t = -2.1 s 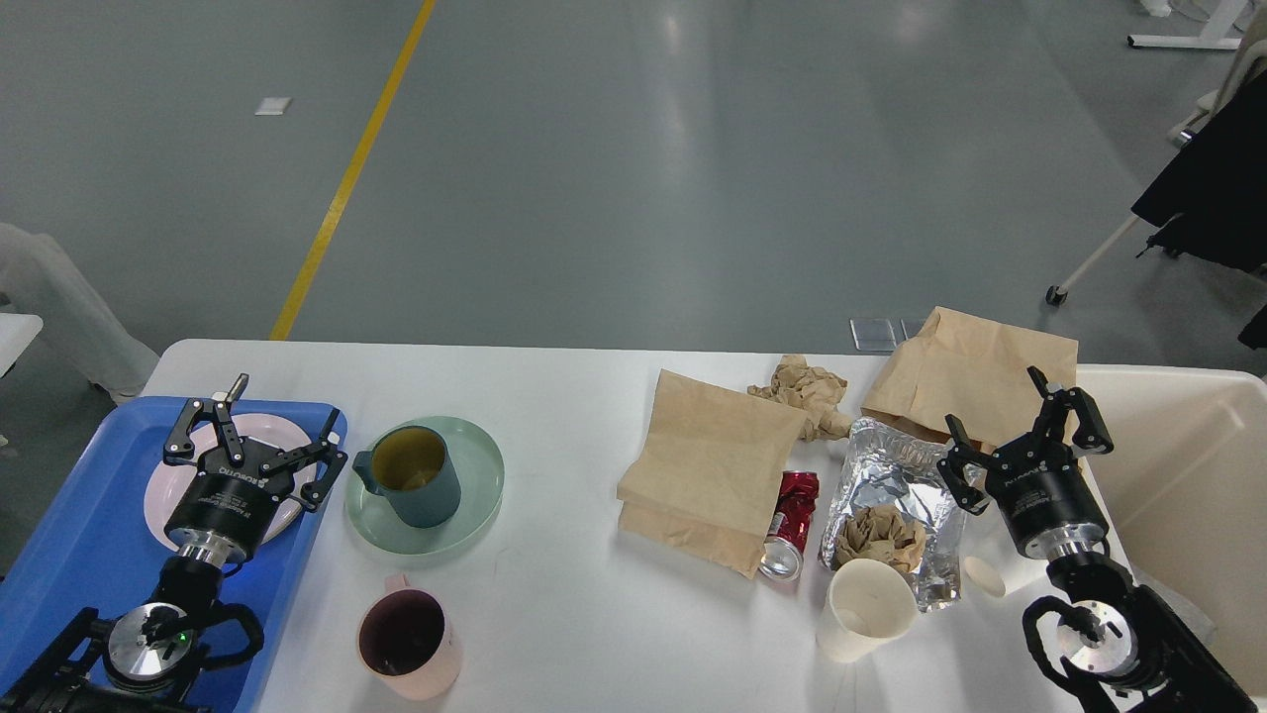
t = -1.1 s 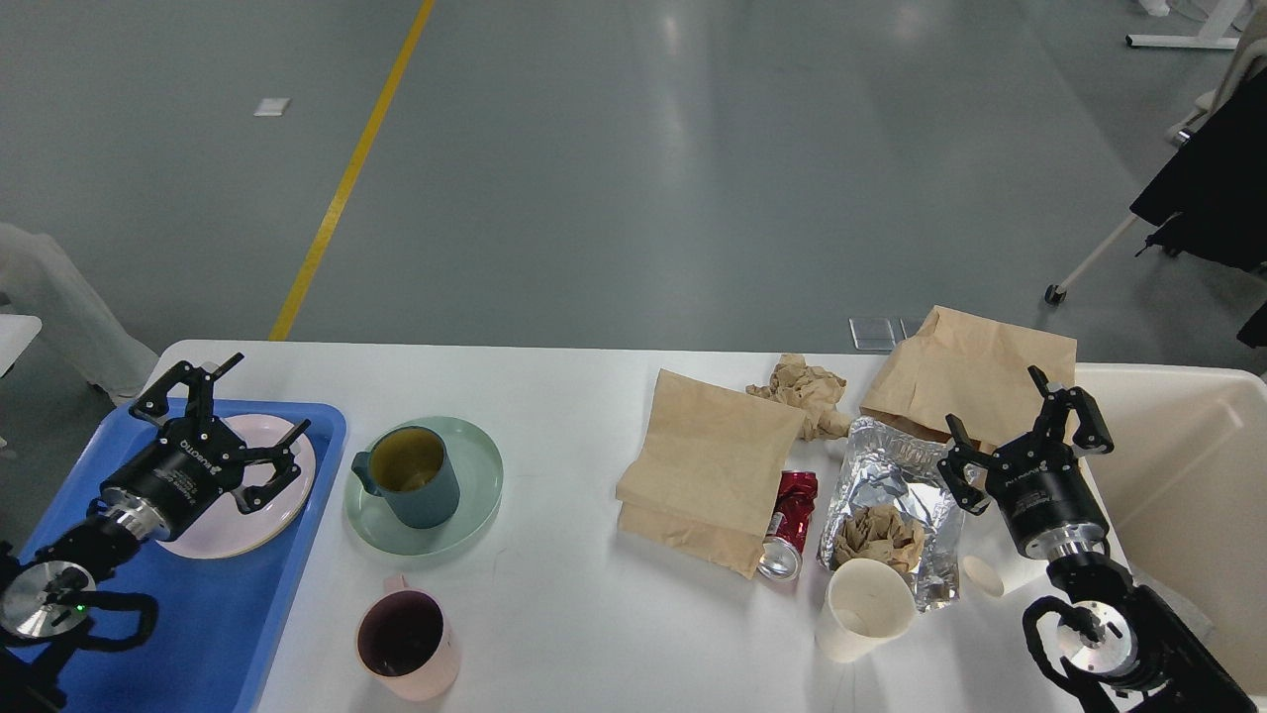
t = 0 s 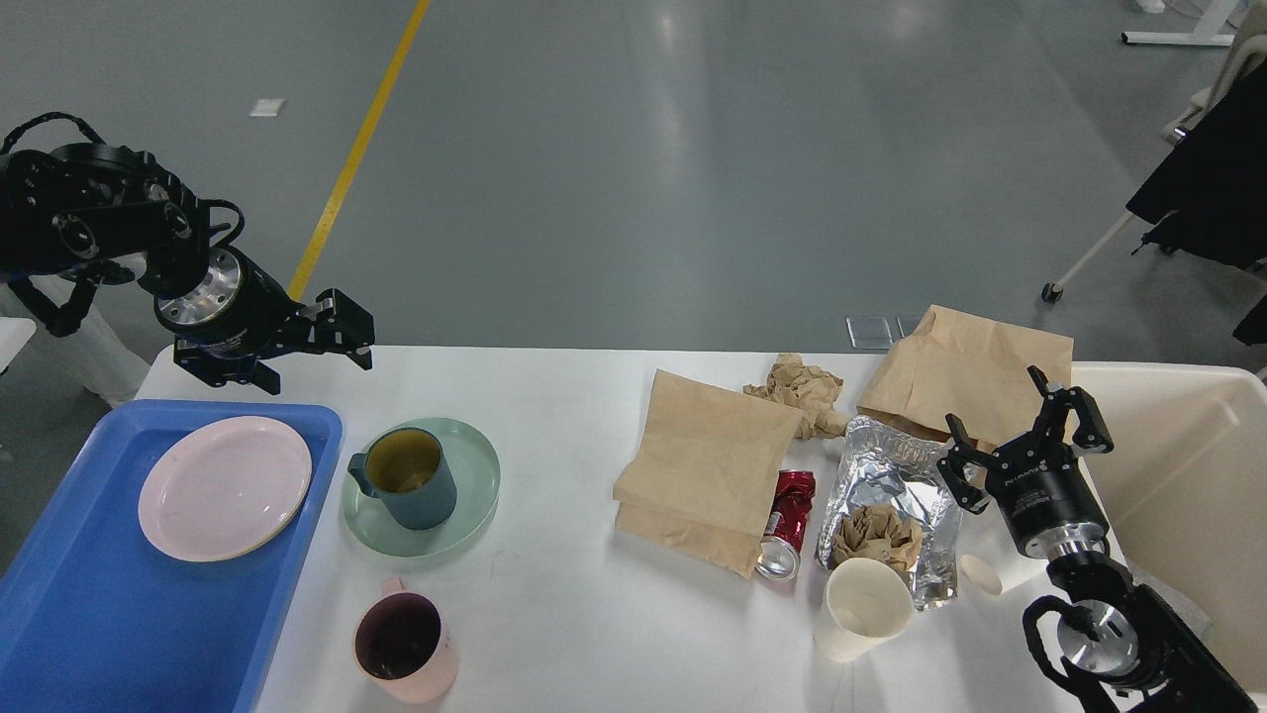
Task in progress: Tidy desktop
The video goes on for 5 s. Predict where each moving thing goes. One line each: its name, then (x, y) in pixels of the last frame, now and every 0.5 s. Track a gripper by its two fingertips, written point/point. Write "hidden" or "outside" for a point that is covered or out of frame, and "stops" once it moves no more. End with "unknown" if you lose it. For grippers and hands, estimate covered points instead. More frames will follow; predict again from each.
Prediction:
pink mug: (410, 642) (410, 642) (410, 642) (410, 642) (410, 642) (410, 642) (409, 638) (393, 610) (342, 534) (252, 486) (74, 539)
robot's left gripper: (366, 349)/(285, 375) (383, 428)/(281, 426) (398, 480)/(290, 473) (367, 584)/(266, 589) (393, 641)/(306, 650) (408, 631)/(349, 640) (379, 644)/(379, 644) (365, 625)/(365, 625) (299, 501)/(299, 501) (226, 489)/(226, 489) (42, 545)/(40, 546)

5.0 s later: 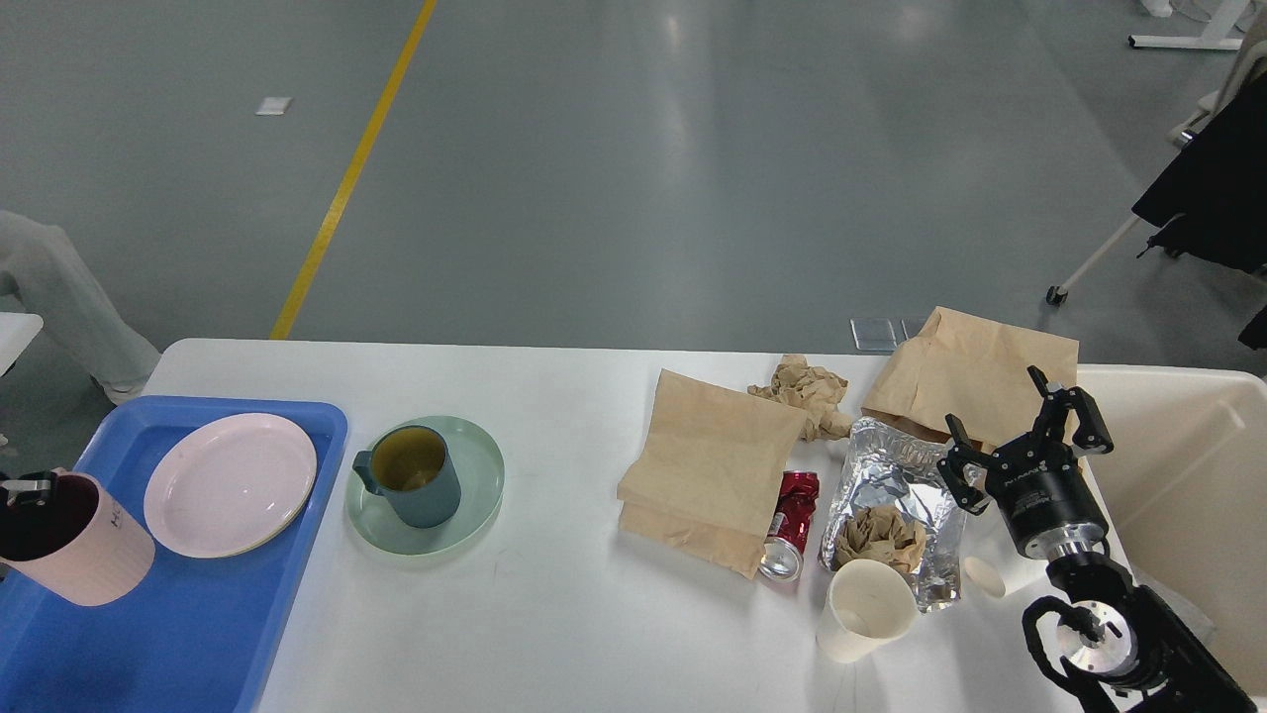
pink mug: (73, 539) (13, 589) (59, 599) stops
robot's left gripper: (42, 546)/(40, 546) outside (13, 598)/outside (55, 594)/outside (16, 477)/outside (232, 338)/(128, 354) (420, 388)/(324, 401) (377, 398)/(298, 432) (393, 456)/(327, 506) (413, 475)/(357, 518) (407, 479)/(371, 513)

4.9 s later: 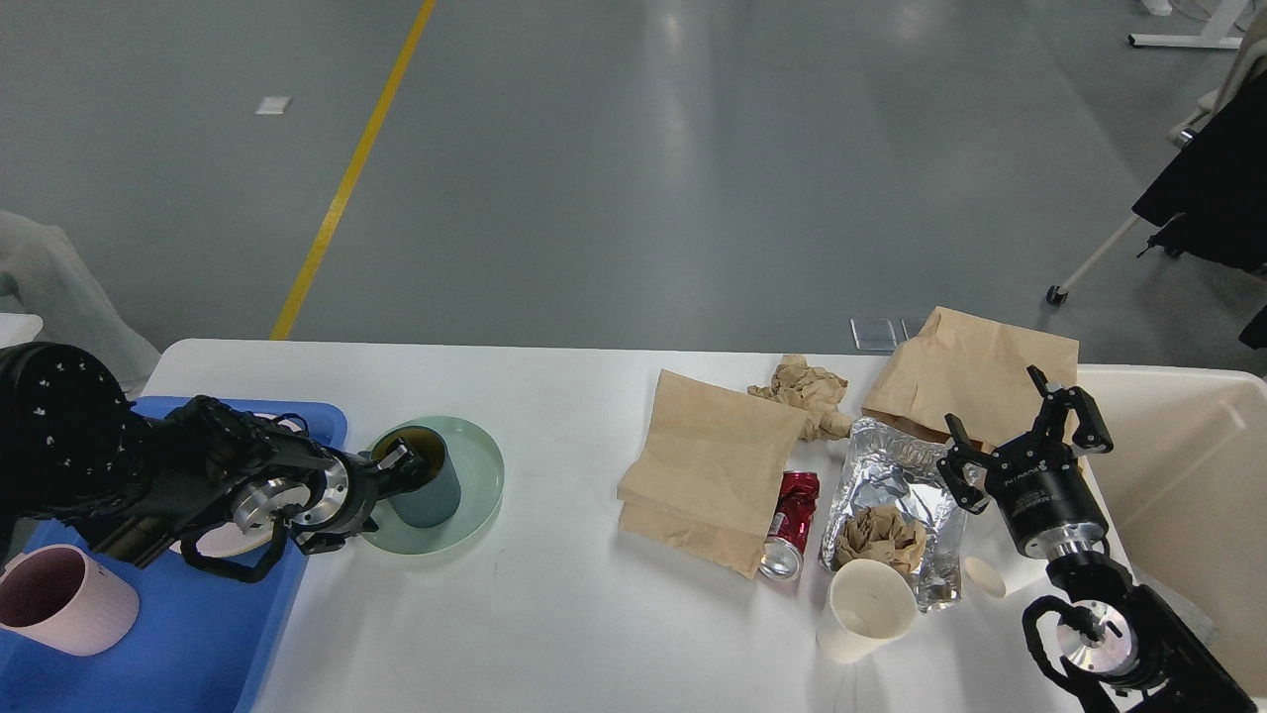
dark teal mug: (412, 475) (416, 475) (431, 479) (376, 449) (316, 470) (188, 582) (167, 605) (174, 625) (178, 636) stops
robot's left gripper: (410, 484)/(369, 520) (398, 489)/(387, 500) (409, 505)/(409, 505) (324, 462)/(324, 462) (281, 487)/(281, 487) (152, 592)/(152, 592) (129, 614)/(129, 614) (145, 637)/(130, 642) (149, 624)/(63, 654) (123, 608)/(14, 638) (193, 438)/(76, 454)

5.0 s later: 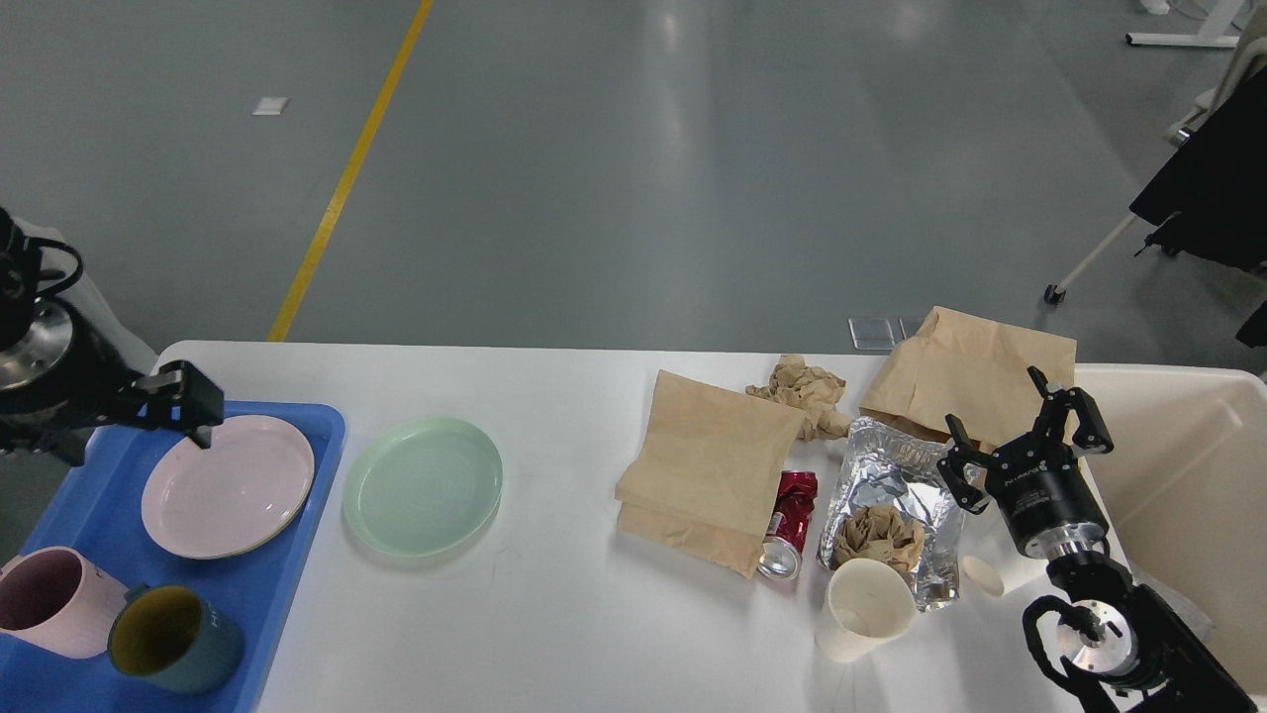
light green plate: (426, 485) (426, 485) (426, 485) (426, 485) (426, 485) (426, 485) (437, 487) (448, 489) (402, 397) (242, 380) (139, 433)
robot's left gripper: (194, 437)/(77, 453) (396, 361)/(286, 385) (382, 414)/(305, 461) (381, 491)/(333, 557) (374, 511)/(341, 560) (371, 537)/(360, 556) (375, 548)/(375, 549) (389, 550)/(389, 550) (327, 455)/(327, 455) (199, 428)/(199, 428) (51, 495)/(51, 495)

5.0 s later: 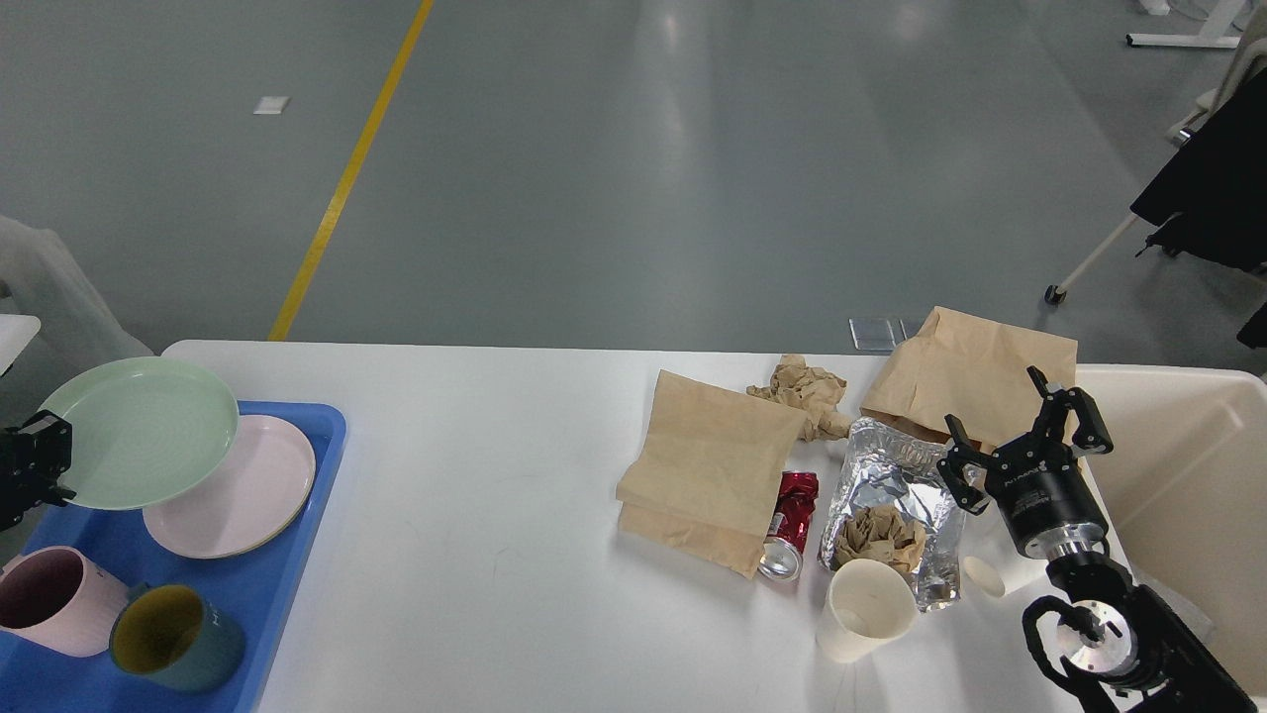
light green plate: (137, 432) (203, 449) (227, 477) stops
robot's left gripper: (51, 492)/(51, 492) (119, 501)/(119, 501) (159, 507)/(126, 544) (156, 420)/(101, 490) (191, 218)/(239, 294) (208, 268)/(298, 303) (193, 338)/(287, 365) (201, 326)/(294, 351) (218, 353)/(308, 372) (265, 341)/(349, 367) (264, 343)/(349, 367)

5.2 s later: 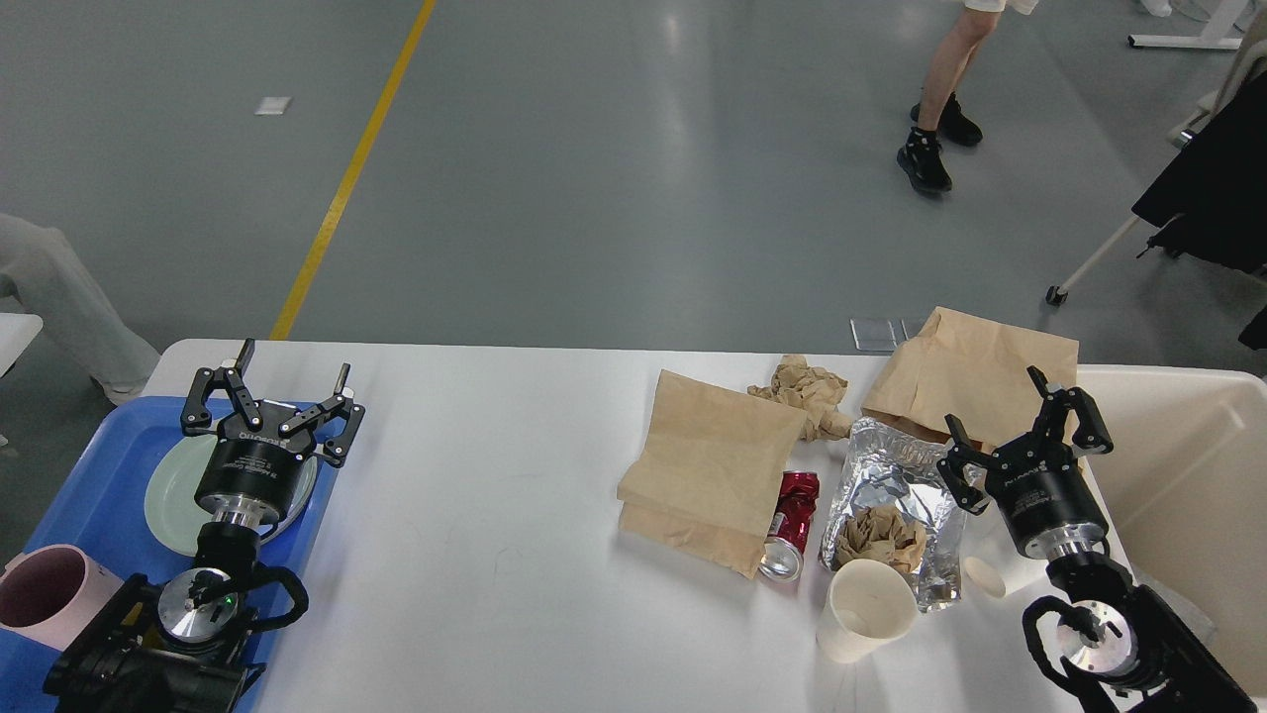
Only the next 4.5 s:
robot's right gripper: (1028, 359)/(954, 403) (1028, 359)/(954, 403) (1024, 354)/(951, 400) (1031, 332)/(958, 382) (957, 354)/(894, 407) (953, 331)/(890, 385) (961, 313)/(897, 368) (999, 311)/(938, 368) (971, 282)/(911, 340) (944, 279)/(903, 349)

